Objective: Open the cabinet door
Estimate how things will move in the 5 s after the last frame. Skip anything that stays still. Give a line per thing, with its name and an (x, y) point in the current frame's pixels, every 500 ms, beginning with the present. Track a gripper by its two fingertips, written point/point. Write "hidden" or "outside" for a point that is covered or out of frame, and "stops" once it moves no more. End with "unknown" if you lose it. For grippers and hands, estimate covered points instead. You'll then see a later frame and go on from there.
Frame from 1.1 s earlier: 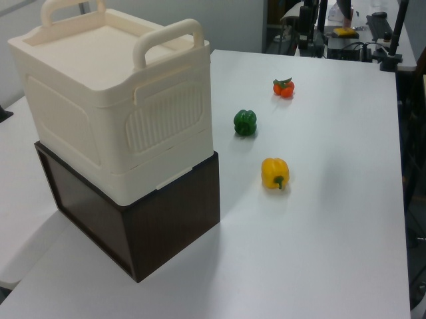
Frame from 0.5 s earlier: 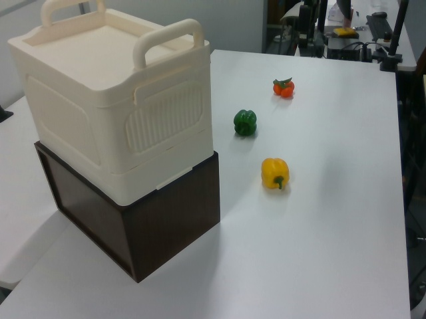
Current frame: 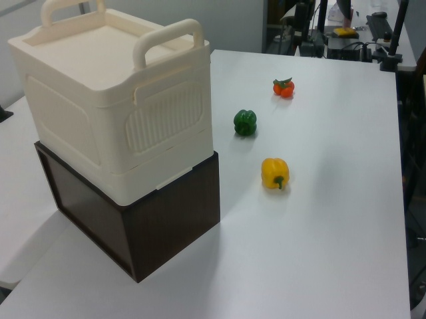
cream cabinet door: hidden hidden hidden hidden hidden hidden hidden (182, 72) (182, 66) (180, 57) (175, 52)
black robot gripper: (295, 36)/(297, 45) (277, 41)/(284, 51) (251, 51)/(263, 62) (220, 69)/(233, 80) (205, 76)/(213, 88) (199, 80)/(205, 92) (199, 81)/(205, 92) (212, 73)/(217, 84) (221, 59)/(226, 67) (223, 45)/(226, 49) (269, 15)/(275, 21)

